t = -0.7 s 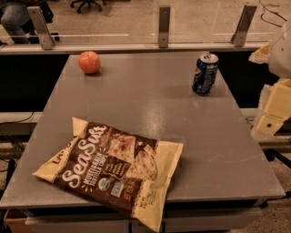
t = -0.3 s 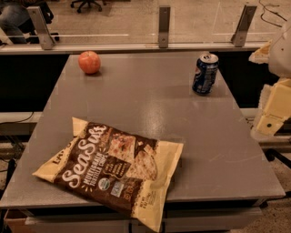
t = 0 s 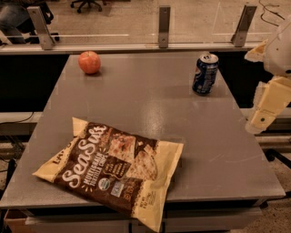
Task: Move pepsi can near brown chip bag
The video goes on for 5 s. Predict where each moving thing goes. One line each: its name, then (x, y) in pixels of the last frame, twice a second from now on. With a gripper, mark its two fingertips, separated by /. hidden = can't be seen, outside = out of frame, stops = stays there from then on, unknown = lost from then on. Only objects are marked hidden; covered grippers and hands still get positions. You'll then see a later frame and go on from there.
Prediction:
blue pepsi can: (205, 74) (205, 74) (205, 74) (205, 74) (205, 74) (204, 73) (203, 65) (202, 58) (198, 60) (191, 66) (178, 82)
robot gripper: (251, 130)/(246, 57) (233, 117)/(234, 56) (218, 104)/(226, 51) (207, 94)/(219, 50) (201, 89)/(211, 55) (198, 80)/(204, 63) (197, 70)/(203, 56) (196, 63)/(202, 50) (192, 66)/(199, 52) (185, 72)/(192, 57) (173, 89)/(179, 73)

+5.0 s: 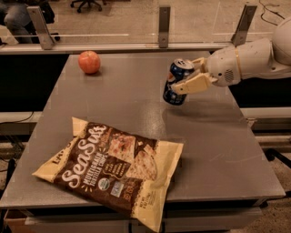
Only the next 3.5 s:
blue pepsi can: (178, 82) (170, 94) (162, 104) (159, 110) (157, 115) (155, 117) (154, 121) (154, 120)
robot gripper: (173, 89)/(179, 73) (165, 101)/(170, 84) (158, 111)/(162, 93) (157, 118)/(158, 99) (156, 125)/(156, 100) (171, 134)/(154, 89) (181, 130)/(162, 77) (197, 100)/(188, 38)

